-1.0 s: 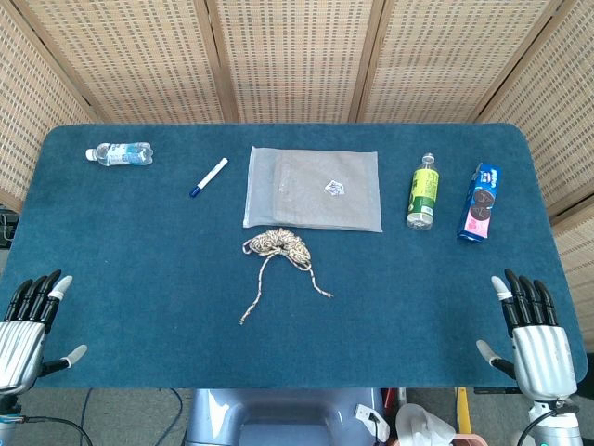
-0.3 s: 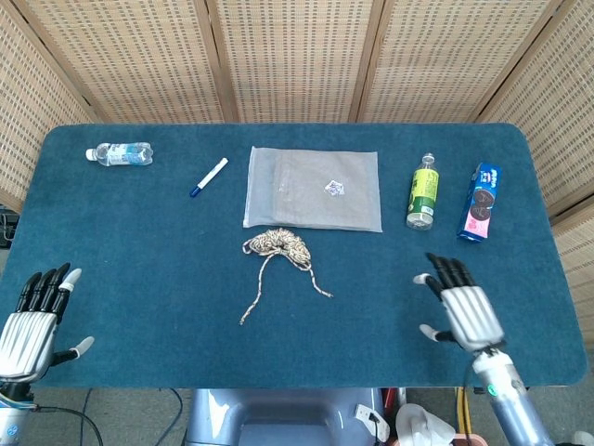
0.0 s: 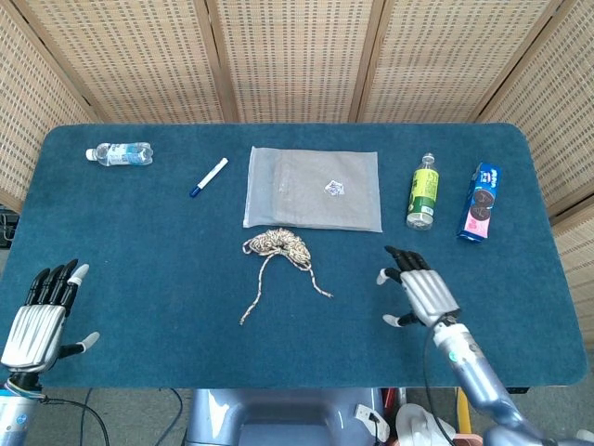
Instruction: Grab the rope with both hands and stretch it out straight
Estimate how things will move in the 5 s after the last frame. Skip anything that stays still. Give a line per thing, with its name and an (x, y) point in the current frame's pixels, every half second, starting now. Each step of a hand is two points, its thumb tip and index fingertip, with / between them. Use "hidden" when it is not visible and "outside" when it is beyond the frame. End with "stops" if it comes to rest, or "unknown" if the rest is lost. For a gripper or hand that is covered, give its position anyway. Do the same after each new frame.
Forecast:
left robot hand: (97, 334)/(86, 266) (99, 330)/(90, 262) (100, 329)/(91, 262) (99, 329)/(89, 262) (101, 330)/(91, 263) (103, 329)/(95, 262) (125, 321)/(128, 267) (178, 311)/(196, 284) (217, 315)/(238, 296) (240, 320)/(257, 308) (248, 322)/(257, 315)
right robot hand: (384, 317)/(379, 282) (340, 303)/(336, 276) (326, 301)/(325, 279) (323, 300)/(322, 282) (325, 296)/(325, 286) (325, 290)/(325, 284) (325, 282)/(324, 277) (329, 280)/(327, 275) stops

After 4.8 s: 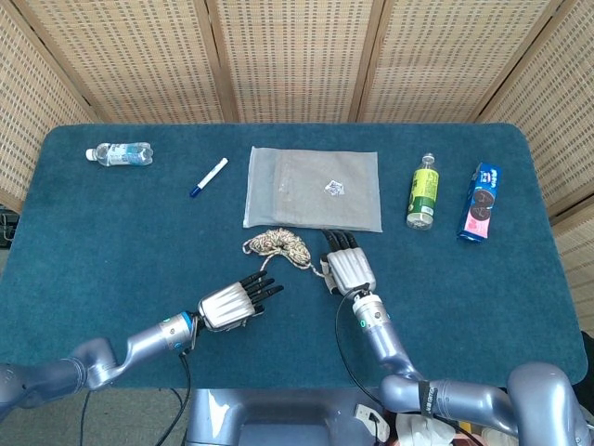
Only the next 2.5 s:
left robot hand: (246, 321)/(258, 314) (251, 323)/(255, 318) (225, 300)/(230, 295) (194, 274)/(198, 269) (151, 252)/(156, 246) (138, 248)/(143, 242)
right robot hand: (327, 277)/(325, 271) (328, 276)/(327, 270) (344, 267)/(342, 261) (366, 257)/(364, 251) (405, 252)/(403, 247) (417, 253)/(416, 248)

